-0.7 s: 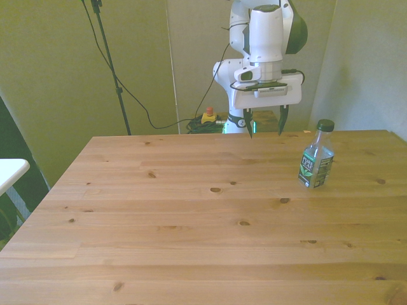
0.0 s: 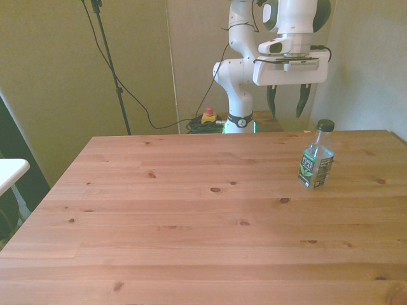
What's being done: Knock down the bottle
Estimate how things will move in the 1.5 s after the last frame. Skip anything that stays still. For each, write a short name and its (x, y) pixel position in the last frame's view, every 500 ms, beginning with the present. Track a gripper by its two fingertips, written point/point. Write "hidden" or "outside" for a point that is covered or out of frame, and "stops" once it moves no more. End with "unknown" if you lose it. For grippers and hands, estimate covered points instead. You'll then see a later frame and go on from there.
clear bottle with green label: (317, 158) (317, 158) (318, 159) (327, 164)
robot gripper: (274, 119)/(298, 118) (293, 123)/(307, 123) (310, 130)/(316, 130) (328, 143)/(331, 143)

